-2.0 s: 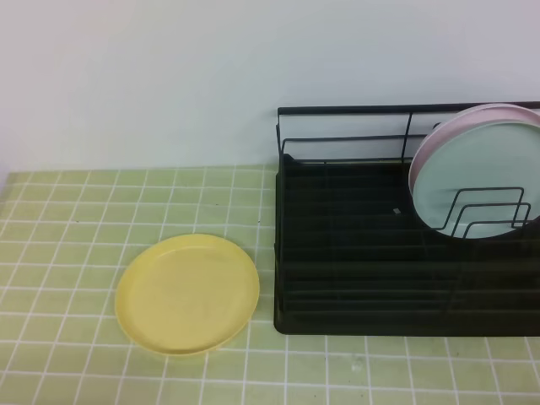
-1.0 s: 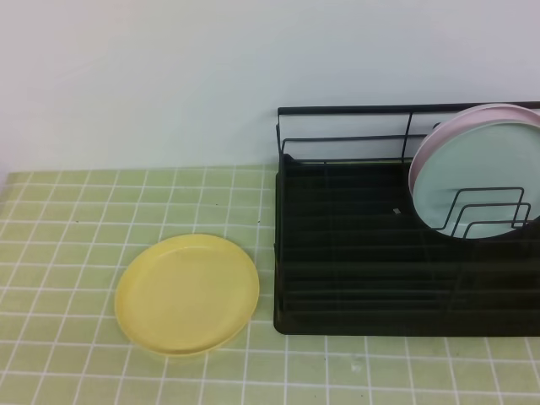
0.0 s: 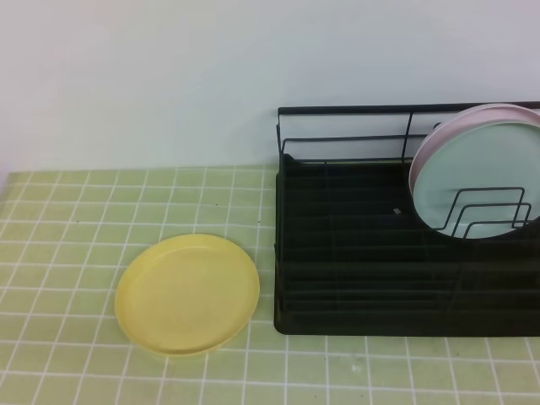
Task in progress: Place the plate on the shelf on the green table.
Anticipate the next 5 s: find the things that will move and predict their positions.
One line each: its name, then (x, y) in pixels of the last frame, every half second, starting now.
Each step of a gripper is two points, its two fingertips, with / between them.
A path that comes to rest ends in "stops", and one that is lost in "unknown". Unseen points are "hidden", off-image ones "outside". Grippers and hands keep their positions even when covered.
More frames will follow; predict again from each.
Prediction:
yellow plate: (187, 294) (187, 294) (187, 294) (187, 294) (187, 294) (187, 294) (187, 294) (190, 294) (187, 305) (189, 296) (213, 202)
left gripper: outside outside outside outside (87, 219)/(93, 246) (111, 230)/(116, 256) (131, 259)/(133, 289) (154, 274)/(148, 305) (150, 274)/(137, 302) (142, 254)/(122, 279) (111, 156)/(91, 175)

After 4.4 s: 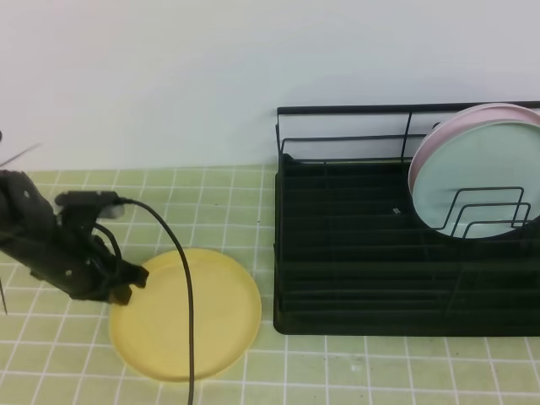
yellow plate: (185, 315) (208, 221) (232, 127) (256, 56) (276, 45) (402, 86) (534, 134) (523, 106) (524, 38) (518, 44) (511, 94)
left gripper: (148, 273)/(128, 300) (118, 176)/(98, 196) (87, 78)/(67, 92) (74, 0)/(51, 13) (127, 0)/(108, 4) (281, 0)/(259, 13) (456, 3)/(417, 22) (503, 20)/(414, 6) outside (94, 42)/(38, 17) (98, 53)/(44, 27)

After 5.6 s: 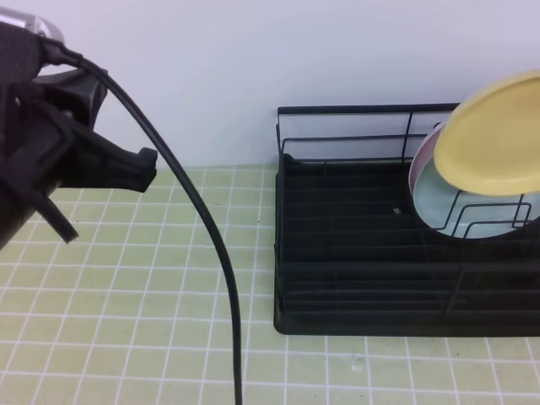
yellow plate: (509, 132) (503, 141) (494, 174) (491, 205) (488, 199) stops
left gripper: (105, 74)/(55, 46) (107, 74)/(56, 46) (113, 72)/(61, 46) (118, 72)/(66, 46) (101, 68)/(49, 44) (67, 94)/(12, 76) (61, 181)/(0, 175) (65, 199)/(0, 192) (67, 214)/(0, 207) outside outside
right gripper: outside outside (538, 132)/(538, 118) (536, 161)/(534, 130) (527, 133)/(531, 105) (525, 98)/(531, 76) outside outside outside outside outside

